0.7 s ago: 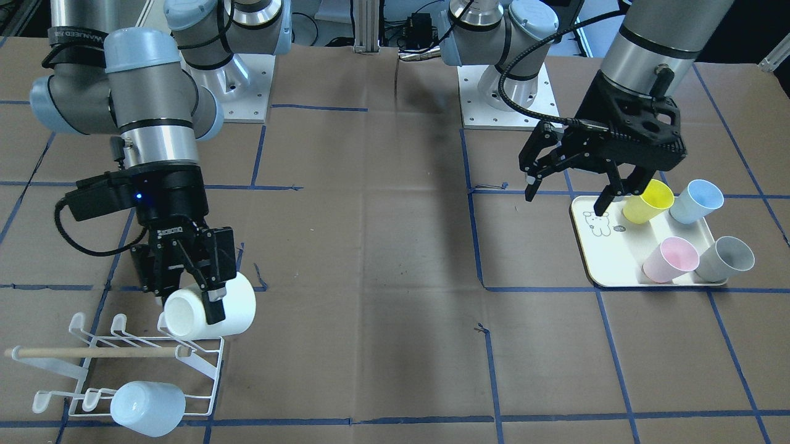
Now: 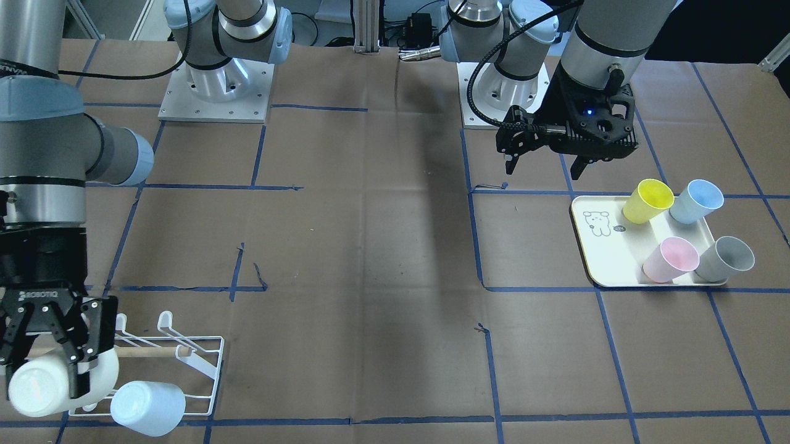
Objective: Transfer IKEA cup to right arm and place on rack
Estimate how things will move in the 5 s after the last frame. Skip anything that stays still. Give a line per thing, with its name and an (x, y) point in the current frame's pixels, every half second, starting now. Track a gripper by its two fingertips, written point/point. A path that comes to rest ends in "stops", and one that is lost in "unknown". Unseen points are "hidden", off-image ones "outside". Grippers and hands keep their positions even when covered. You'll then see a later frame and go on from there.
white cup: (63, 381) (46, 395) (30, 408) (19, 419) (37, 417) (55, 414) (65, 403) stops
robot's right gripper: (81, 394)/(27, 395) (4, 441)/outside outside (15, 437)/outside (28, 423)/outside (42, 413)/outside (23, 405)/outside outside (72, 308)/outside (158, 254)/(87, 258) (219, 204)/(156, 203)

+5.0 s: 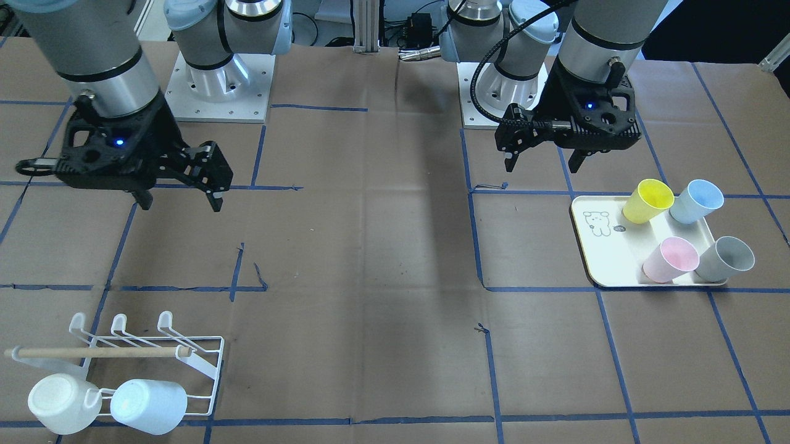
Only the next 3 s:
robot's right gripper: (217, 206)/(153, 204) (240, 149)/(176, 149) (214, 133)/(152, 130) (216, 135)/(154, 131) (222, 136)/(160, 134) stops

